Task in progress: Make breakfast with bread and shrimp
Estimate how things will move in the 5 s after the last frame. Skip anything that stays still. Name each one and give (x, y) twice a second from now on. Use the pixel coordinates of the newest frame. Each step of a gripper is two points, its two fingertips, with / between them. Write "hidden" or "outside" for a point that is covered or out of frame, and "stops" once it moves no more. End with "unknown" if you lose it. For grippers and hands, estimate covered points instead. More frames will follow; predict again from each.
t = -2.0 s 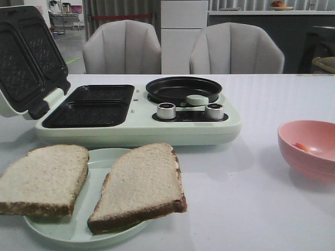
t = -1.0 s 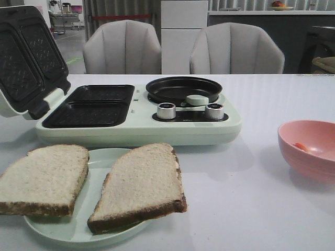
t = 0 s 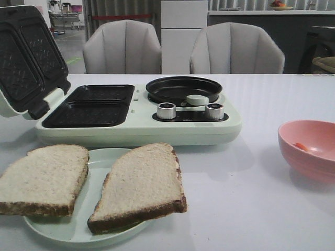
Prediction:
bread slice: (43, 180) (43, 180) (43, 180) (43, 180) (43, 180) (43, 180) (43, 179) (42, 175) (43, 154) (62, 80) (83, 37)
robot's left gripper: outside outside outside outside outside outside (11, 168)/(5, 220) (10, 186)/(7, 210) (3, 166)/(3, 180) (8, 30)/(13, 46) (48, 25)/(51, 36)

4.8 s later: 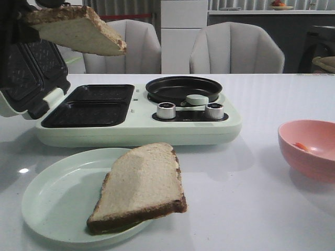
bread slice: (75, 30) (100, 51) (103, 65) (100, 77) (103, 84) (106, 89) stops
robot's left gripper: (32, 16)/(36, 29) (73, 40)/(76, 48) (92, 57)/(94, 64) (79, 71)/(81, 79) (83, 61)/(87, 82) (67, 53)/(72, 76) (39, 1)/(63, 19) outside outside outside outside
robot's right gripper: outside outside outside outside outside outside outside outside outside (230, 179)/(273, 189) (161, 167)/(201, 180)

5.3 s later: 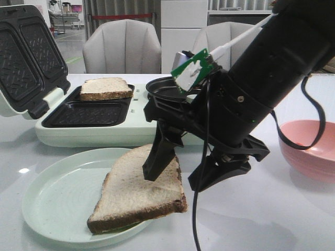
bread slice: (140, 187) (140, 152) (139, 117) (112, 105) (84, 93) (79, 96) (80, 103) stops
robot's right gripper: (150, 174)/(187, 185) (155, 182)/(171, 187) (150, 98)/(167, 106) (118, 43)/(133, 52) (90, 74)/(102, 80) (97, 80)/(123, 91) (135, 45)/(170, 43) (249, 3)/(287, 3) outside outside outside

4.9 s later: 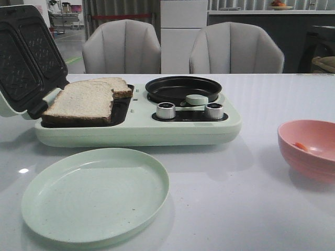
mint green sandwich maker lid: (27, 61) (27, 61) (27, 61) (53, 72) (79, 83) (86, 88) stops
robot's left gripper: outside outside outside (8, 24)/(12, 21) (82, 16)/(86, 13) (106, 18)/(112, 15) (31, 88)/(33, 90) outside outside stops

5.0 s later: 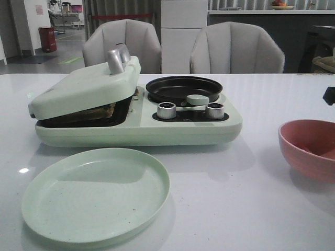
pink bowl: (315, 151) (300, 115) (256, 53) (204, 27) (197, 25) (199, 13) (210, 16) (250, 40) (282, 89) (308, 135) (307, 146)
shrimp: (304, 150) (291, 117) (245, 59) (199, 40) (194, 48) (171, 56) (151, 85) stops
shrimp: hidden hidden (247, 71) (197, 50) (196, 51) (189, 61) (183, 94) stops
robot's right gripper: outside outside (262, 22)/(272, 19) (218, 20)/(226, 14) outside outside outside (321, 9)/(333, 5) outside outside (334, 145)/outside

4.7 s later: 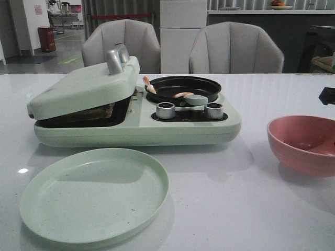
robot's right gripper: outside (320, 109)/outside outside outside outside outside stops

